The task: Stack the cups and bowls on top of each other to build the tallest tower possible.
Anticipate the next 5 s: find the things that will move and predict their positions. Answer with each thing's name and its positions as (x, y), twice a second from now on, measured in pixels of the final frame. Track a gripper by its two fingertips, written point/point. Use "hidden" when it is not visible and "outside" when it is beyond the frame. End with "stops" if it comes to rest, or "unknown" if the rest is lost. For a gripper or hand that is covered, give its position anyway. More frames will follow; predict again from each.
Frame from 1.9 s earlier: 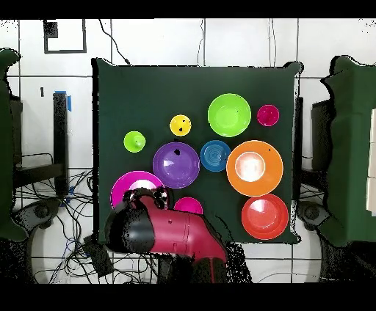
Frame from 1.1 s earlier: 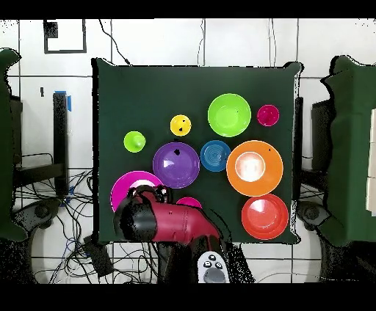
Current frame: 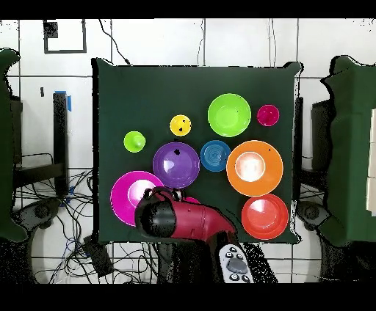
gripper: (160, 189)/(172, 189) (168, 189)/(180, 189) (167, 188)/(179, 187) (167, 185)/(178, 184) (167, 186)/(179, 185) (175, 180)/(186, 179) (184, 174)/(195, 174) (191, 173)/(203, 173) (191, 179)/(202, 179) (193, 183)/(204, 182) (196, 183)/(206, 183)

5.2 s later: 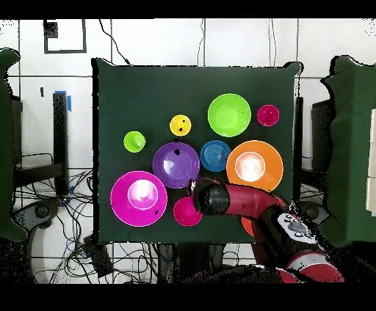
gripper: (196, 182)/(207, 182) (194, 172)/(205, 172) (192, 162)/(203, 161) (192, 155)/(203, 154) (196, 154)/(207, 153) (201, 153)/(212, 152) (208, 162)/(219, 162) (211, 167)/(221, 170) (212, 168)/(222, 172) (210, 174)/(220, 178) (208, 185)/(218, 190)

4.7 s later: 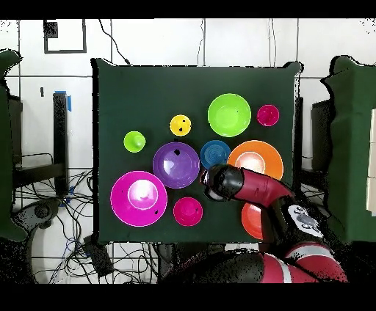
gripper: (209, 179)/(219, 183) (208, 188)/(218, 192) (207, 192)/(216, 197) (208, 194)/(217, 199) (210, 193)/(219, 198) (211, 190)/(221, 195) (214, 181)/(223, 186) (217, 173)/(227, 177) (215, 175)/(225, 180) (213, 178)/(222, 183) (216, 174)/(226, 178)

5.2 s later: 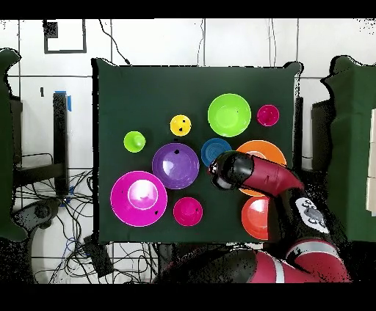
gripper: (218, 170)/(228, 175) (220, 166)/(230, 172) (219, 167)/(229, 172) (217, 170)/(226, 175) (214, 172)/(223, 178) (211, 168)/(220, 174) (207, 166)/(216, 173) (208, 164)/(216, 170) (206, 156)/(215, 162) (196, 150)/(206, 156) (190, 147)/(200, 152)

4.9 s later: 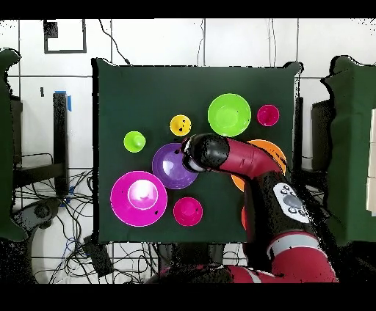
gripper: (190, 148)/(200, 153) (191, 140)/(201, 144) (198, 134)/(208, 139) (201, 133)/(210, 137) (201, 132)/(211, 137) (200, 137)/(210, 142) (199, 144)/(209, 148) (202, 149)/(211, 153) stops

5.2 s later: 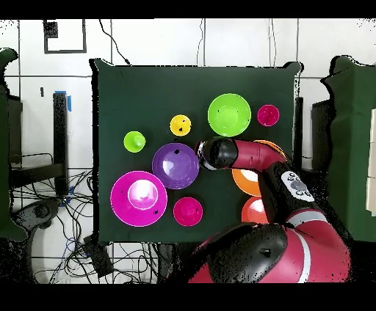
small blue bowl: hidden hidden hidden hidden (210, 165) (207, 166) (197, 167) (182, 168) (177, 169) (177, 172) (179, 175)
gripper: (205, 150)/(208, 151) (206, 148)/(207, 148) (205, 150)/(206, 150) (198, 158)/(198, 158) (195, 160)/(195, 160) (193, 159)/(193, 159) (181, 161)/(181, 161) (165, 164)/(165, 164) (162, 165)/(162, 165) (166, 167)/(166, 167) (167, 170)/(167, 170)

